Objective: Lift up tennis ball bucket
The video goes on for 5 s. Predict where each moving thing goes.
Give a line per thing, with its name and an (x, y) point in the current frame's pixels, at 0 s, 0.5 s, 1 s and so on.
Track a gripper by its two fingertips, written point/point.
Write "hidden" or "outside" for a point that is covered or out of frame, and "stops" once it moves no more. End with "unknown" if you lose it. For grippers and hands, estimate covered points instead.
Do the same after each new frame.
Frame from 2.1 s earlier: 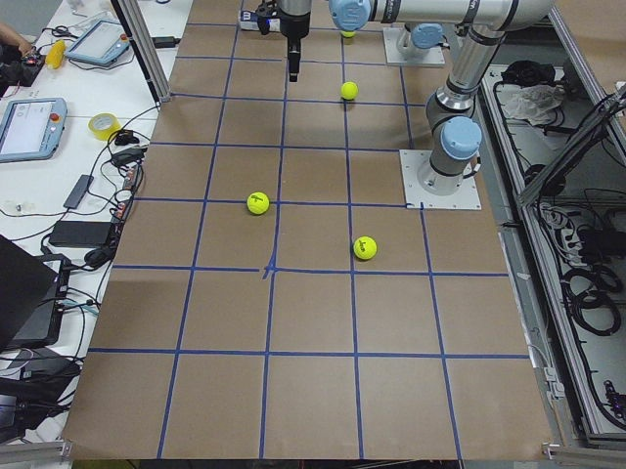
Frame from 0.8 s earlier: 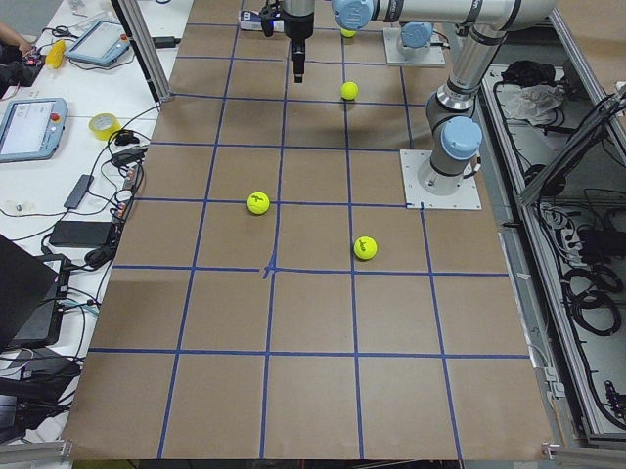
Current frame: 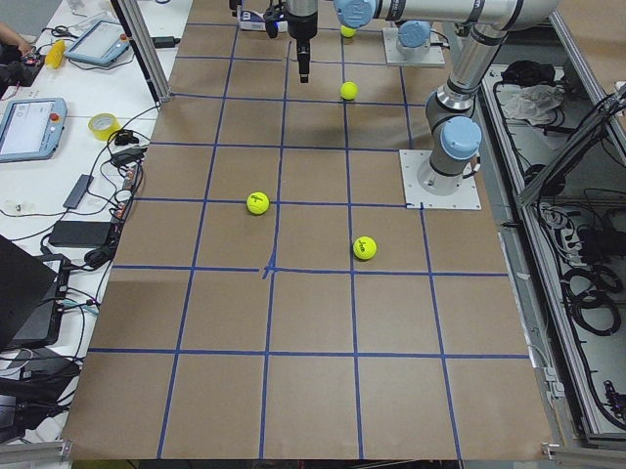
clear tennis ball can with white and blue label: (260, 20) (260, 20) (260, 20) (260, 19) (259, 20) (264, 45) (269, 70) (274, 92) (273, 96) (273, 101) (272, 105)
left gripper: (234, 17)/(235, 8) (237, 19)/(238, 11) (240, 22)/(241, 14) (239, 22)/(240, 14) (237, 26)/(239, 17) (245, 51)/(255, 47) (253, 77)/(272, 76) (259, 100)/(286, 102) outside outside outside
right gripper: (304, 83)/(304, 74) (305, 84)/(305, 75) (306, 84)/(306, 75) (307, 85)/(307, 76) (307, 87)/(307, 77) (305, 91)/(305, 81) (303, 96)/(303, 86) (301, 100)/(301, 90) (297, 102)/(297, 92) (290, 107)/(290, 97) (282, 112)/(282, 102)

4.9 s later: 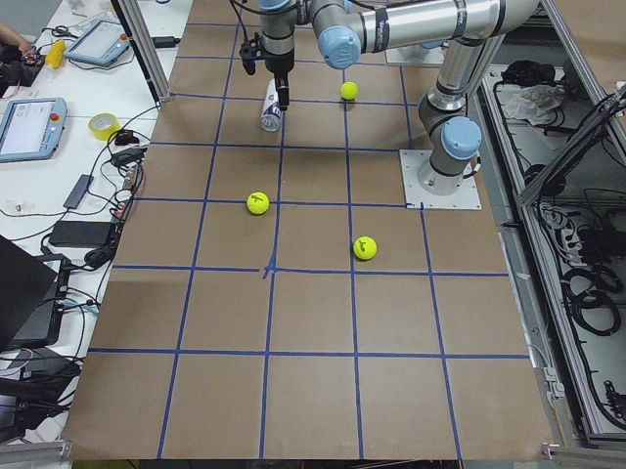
clear tennis ball can with white and blue label: (272, 105) (272, 105) (272, 105) (272, 105) (272, 105) (272, 105) (267, 101) (260, 96) (249, 96) (235, 99) (236, 102)
right gripper: (284, 110)/(284, 101) (272, 121)/(272, 112) (261, 132)/(261, 123) (254, 139)/(254, 130) (259, 134)/(259, 125) (264, 129)/(264, 120) (263, 121)/(262, 113) (260, 110)/(258, 103) (248, 102)/(247, 95) (231, 95)/(232, 89) (230, 90)/(232, 84)

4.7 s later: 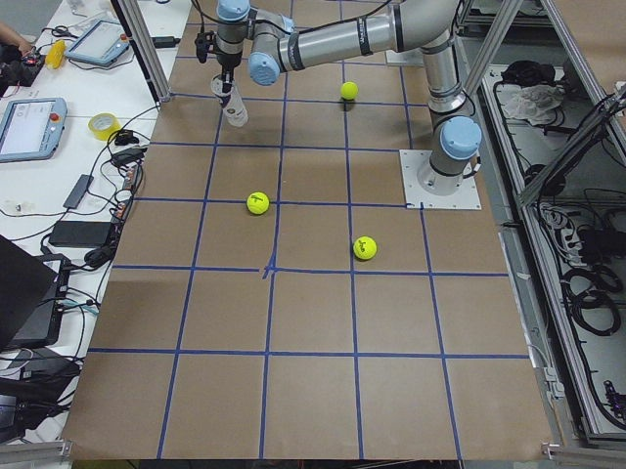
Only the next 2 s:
clear tennis ball can with white and blue label: (230, 101) (239, 102) (249, 104) stops
right gripper: (225, 93)/(227, 87) (232, 88)/(235, 83) (239, 84)/(242, 79) (245, 76)/(250, 63) (247, 70)/(255, 53)

